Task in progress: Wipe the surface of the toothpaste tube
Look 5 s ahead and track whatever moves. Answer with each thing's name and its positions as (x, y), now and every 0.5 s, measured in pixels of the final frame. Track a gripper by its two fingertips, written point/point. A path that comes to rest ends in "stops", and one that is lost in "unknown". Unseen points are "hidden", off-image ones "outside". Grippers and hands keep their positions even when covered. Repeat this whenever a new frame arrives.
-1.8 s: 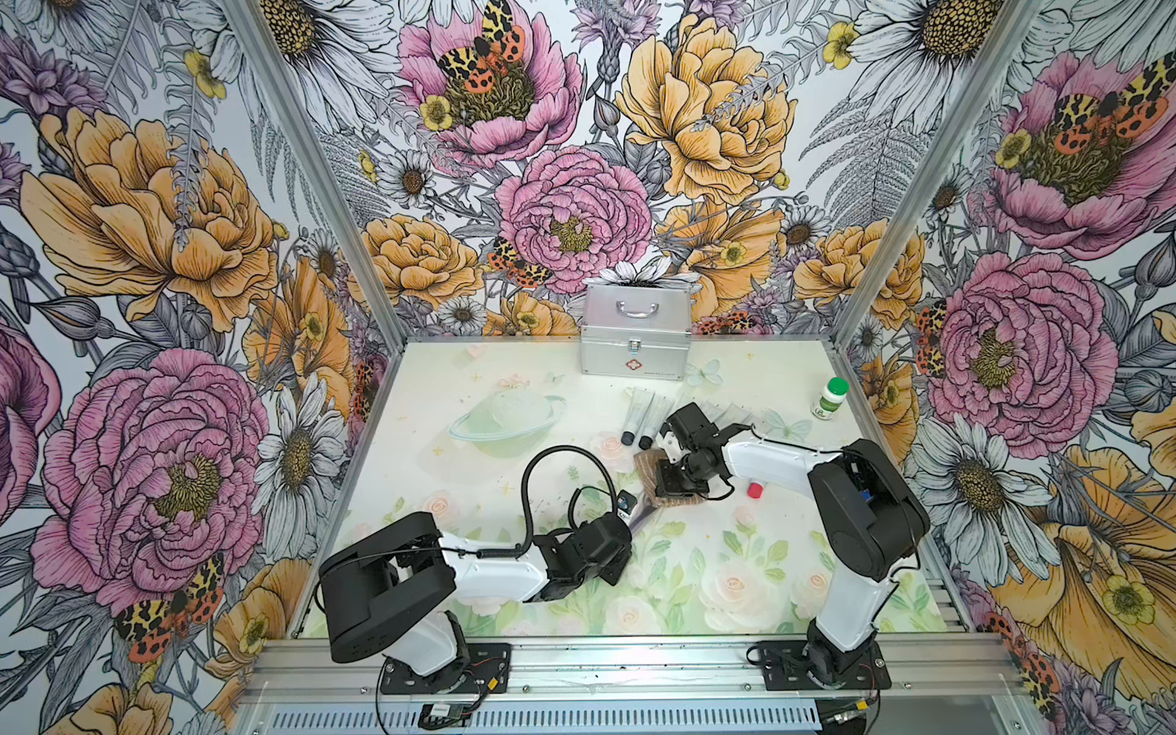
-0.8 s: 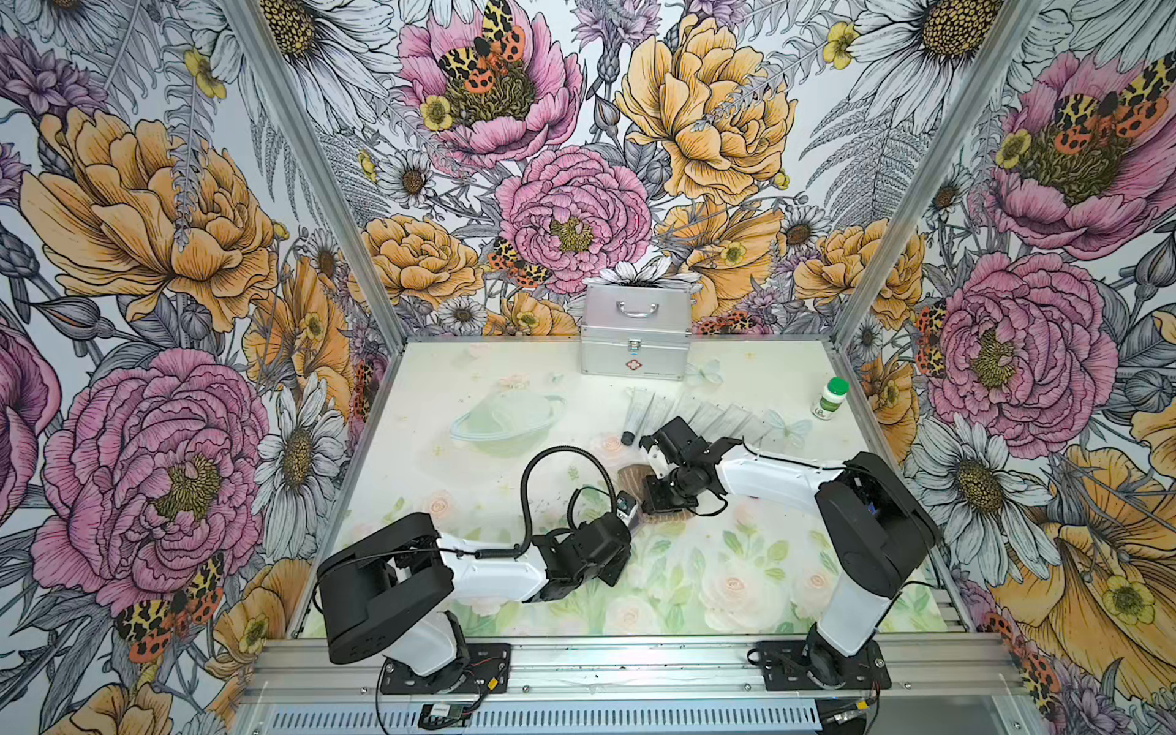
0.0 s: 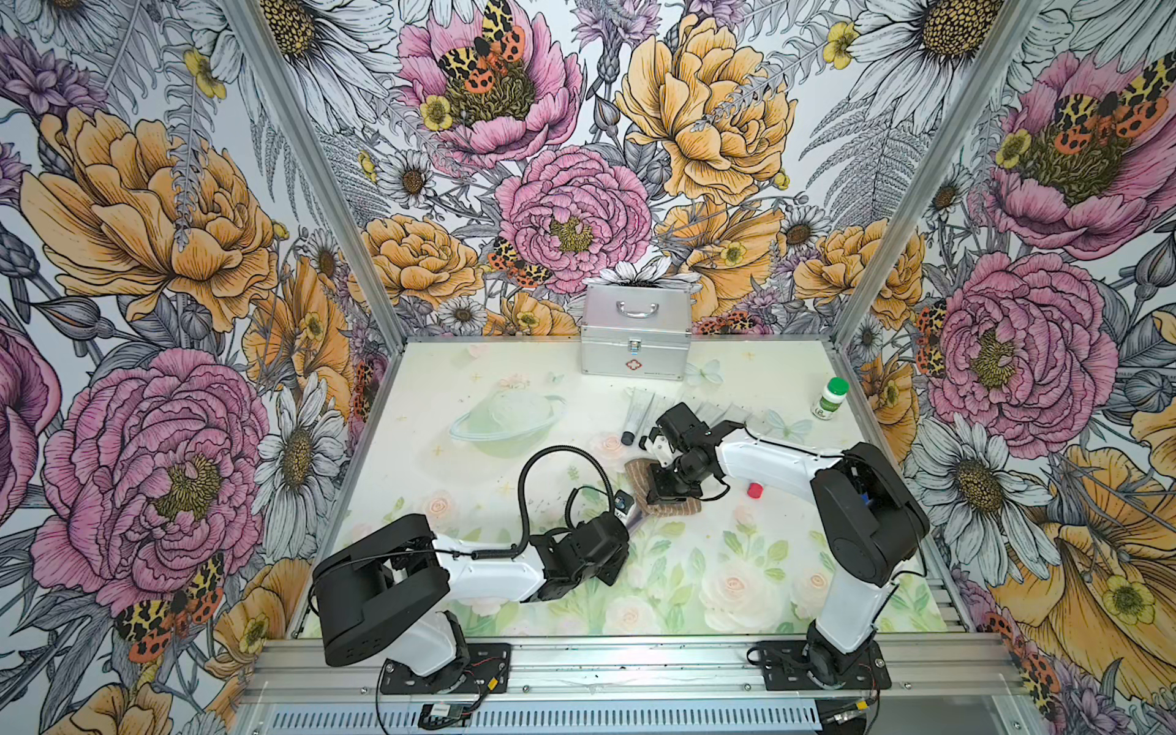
pink toothpaste tube: (632, 518) (629, 520) (630, 522) (619, 516) (608, 495) (605, 465) (609, 423) (621, 408) stops
brown striped cloth: (663, 489) (648, 492) (657, 484) (678, 498) (681, 519) (679, 526) (680, 523) (678, 518) (671, 514) stops
left gripper: (617, 526)/(628, 535) (616, 527)/(627, 536) (613, 531)/(624, 540) (603, 527)/(616, 535) (596, 506)/(608, 514) (591, 477)/(604, 484) (595, 434)/(607, 440) (610, 424)/(620, 435) (617, 458)/(624, 477) (628, 480)/(634, 505) (638, 483)/(645, 510)
right gripper: (649, 489)/(652, 500) (635, 490)/(639, 501) (643, 486)/(646, 497) (666, 502)/(670, 514) (669, 522)/(673, 535) (666, 529)/(672, 542) (667, 527)/(673, 540) (665, 521)/(670, 534) (655, 517)/(659, 530) (647, 514)/(651, 527) (643, 512)/(647, 525)

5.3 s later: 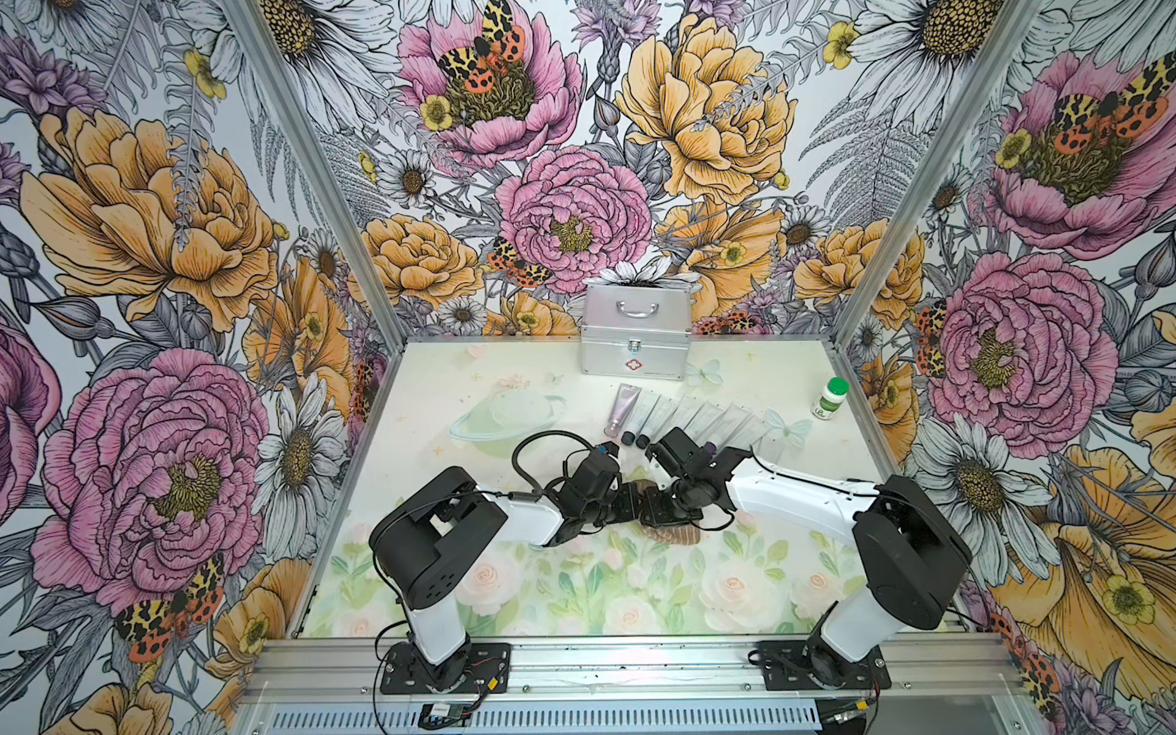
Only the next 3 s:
brown striped cloth: (663, 513) (652, 516) (639, 520) stops
left gripper: (639, 483)/(645, 509) (623, 489)/(630, 513) (610, 496)/(619, 516) (573, 432)/(577, 465) (467, 439)/(483, 476) (475, 430)/(488, 467) (484, 421)/(492, 458)
right gripper: (641, 511)/(645, 524) (669, 481)/(665, 502) (676, 481)/(673, 503) (696, 437)/(695, 470) (759, 439)/(752, 476) (760, 431)/(753, 467) (762, 422)/(755, 458)

